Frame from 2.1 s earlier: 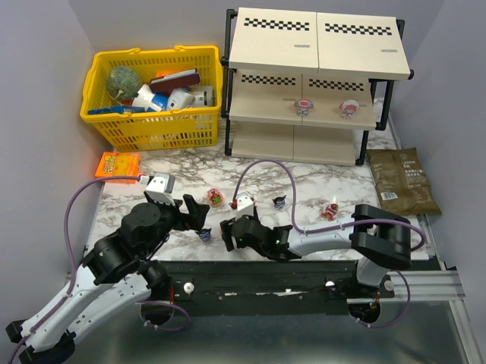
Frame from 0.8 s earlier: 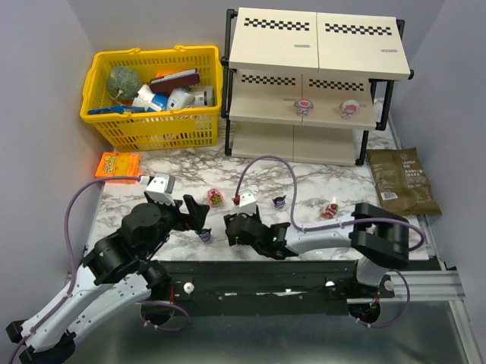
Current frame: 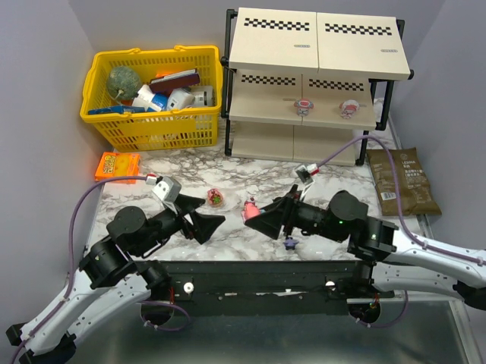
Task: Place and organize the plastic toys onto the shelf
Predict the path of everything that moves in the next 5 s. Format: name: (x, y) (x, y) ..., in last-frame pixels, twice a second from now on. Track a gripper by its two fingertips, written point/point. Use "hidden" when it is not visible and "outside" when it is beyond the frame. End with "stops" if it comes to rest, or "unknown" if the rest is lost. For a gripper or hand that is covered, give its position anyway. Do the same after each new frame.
pink-hooded figurine: (251, 215) (263, 213) (267, 209) (269, 204) (268, 203) (270, 202) (270, 201) (270, 201) (269, 201) (269, 201) (267, 195)
robot's left gripper: (206, 201)/(225, 217) (229, 191)/(236, 224) (254, 187)/(258, 219) (268, 196)/(273, 228) (273, 193)/(280, 219) (272, 186)/(282, 218) (274, 184)/(285, 220) (278, 188)/(288, 221) (278, 188)/(287, 218) stops
robot's right gripper: (247, 220)/(254, 212) (264, 220)/(263, 213) (265, 216)/(264, 210) (265, 209)/(265, 204) stops

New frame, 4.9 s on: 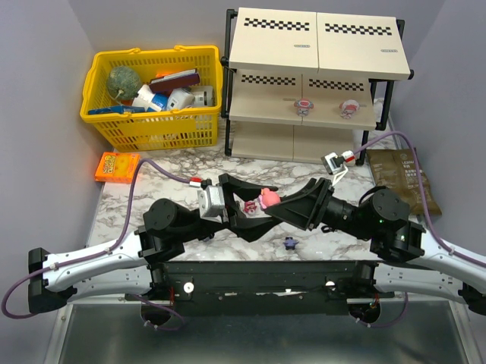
pink-hooded figurine: (269, 199) (261, 181) (255, 144) hidden hidden hidden hidden hidden hidden hidden hidden
robot's left gripper: (278, 189)/(286, 216) (267, 176)/(280, 199) (253, 142)/(275, 151) (246, 106)/(267, 108) (253, 99)/(271, 103) (255, 93)/(273, 97) (251, 99)/(269, 102) (248, 100)/(266, 103) stops
robot's right gripper: (266, 208)/(266, 205) (275, 205)/(274, 200) (279, 206)/(282, 202) (270, 223)/(283, 215) (282, 217)/(299, 211) (295, 211)/(313, 207) (303, 210)/(321, 206) stops

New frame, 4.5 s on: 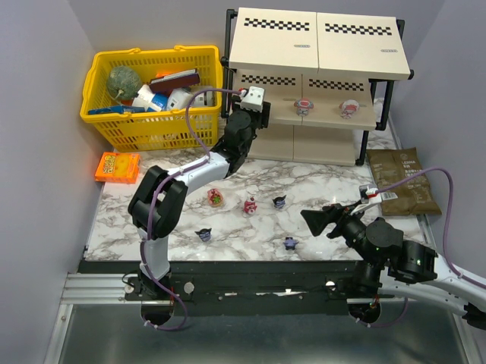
robot's left gripper: (245, 100)/(264, 104) (245, 100)/(266, 105) (241, 98)/(267, 104) (229, 108)/(256, 113) (203, 123)/(230, 121) (174, 171)/(201, 170) (166, 195)/(193, 195) (172, 196)/(198, 197) stops
robot's right gripper: (303, 210)/(322, 206) (303, 210)/(323, 206) (305, 209)/(324, 206) (312, 207)/(332, 205) (324, 192)/(348, 194) (291, 185)/(316, 186) (301, 202)/(325, 207) (321, 209)/(344, 221) (326, 202)/(343, 213) (328, 201)/(336, 206) (329, 178)/(337, 182)

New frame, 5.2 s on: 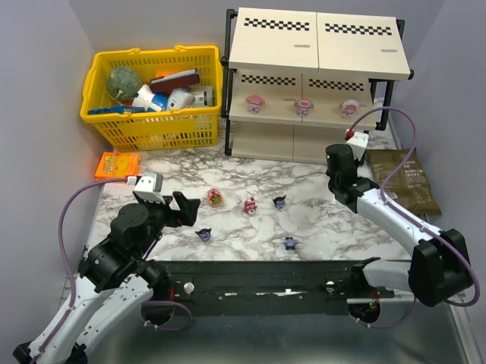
red and white cake figurine: hidden hidden hidden hidden (324, 153) (324, 174) (322, 187) stops
robot's left gripper: (173, 196)/(199, 200) (173, 196)/(199, 200) (173, 196)/(199, 200) (173, 196)/(199, 200) (173, 196)/(199, 200) (173, 196)/(199, 200) (173, 196)/(199, 200) (173, 196)/(199, 200) (176, 195)/(203, 196) (181, 173)/(209, 171) (183, 172)/(210, 171)
robot's right gripper: (338, 163)/(347, 166) (331, 151)/(340, 152) (327, 142)/(336, 142) (324, 145)/(333, 145) (321, 143)/(329, 144) (324, 172)/(332, 174) (320, 179)/(330, 182) (317, 169)/(338, 177) (316, 174)/(325, 195) (325, 169)/(324, 192) (329, 181)/(327, 201)

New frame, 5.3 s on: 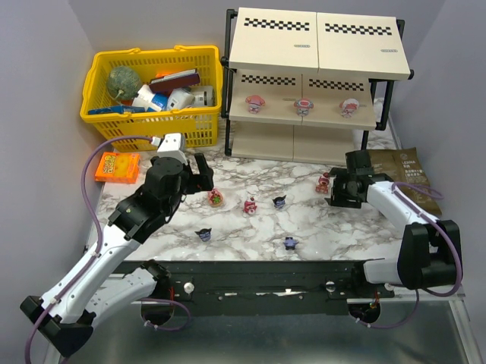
red and white cake figurine: (323, 184) (323, 188) (323, 188) (322, 188) (325, 174) (328, 168) (330, 164) (329, 161) (329, 152) (329, 146) (330, 146)
robot's left gripper: (184, 172)/(211, 170) (184, 172)/(212, 171) (183, 171)/(210, 170) (180, 170)/(207, 168) (179, 172)/(205, 169) (183, 165)/(210, 162) stops
robot's right gripper: (329, 178)/(327, 198) (329, 173)/(327, 193) (326, 176)/(325, 193) (323, 181)/(323, 191) (326, 166)/(327, 177) (332, 158)/(332, 168) (331, 155)/(332, 165) (330, 155)/(331, 165) (330, 147)/(330, 157) (330, 141)/(330, 152) (332, 136)/(332, 154)

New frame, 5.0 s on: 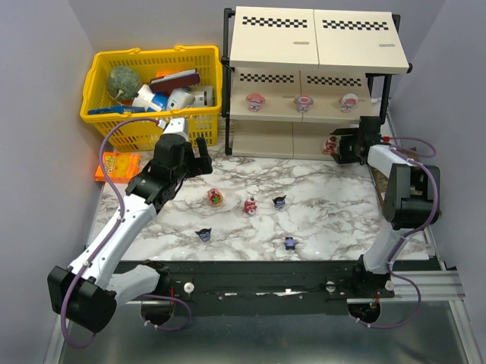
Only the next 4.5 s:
robot's left gripper: (184, 162)/(210, 159) (183, 162)/(209, 159) (184, 162)/(209, 159) (183, 162)/(209, 159) (185, 172)/(210, 168) (179, 183)/(204, 180) (174, 187)/(200, 183) stops
robot's right gripper: (332, 136)/(332, 154) (333, 132)/(332, 151) (332, 136)/(332, 156) (330, 141)/(331, 161) (295, 168)/(303, 187) (248, 185)/(258, 205) (252, 188)/(261, 207) (247, 192)/(255, 210) (248, 197)/(254, 209) (249, 200)/(252, 208)

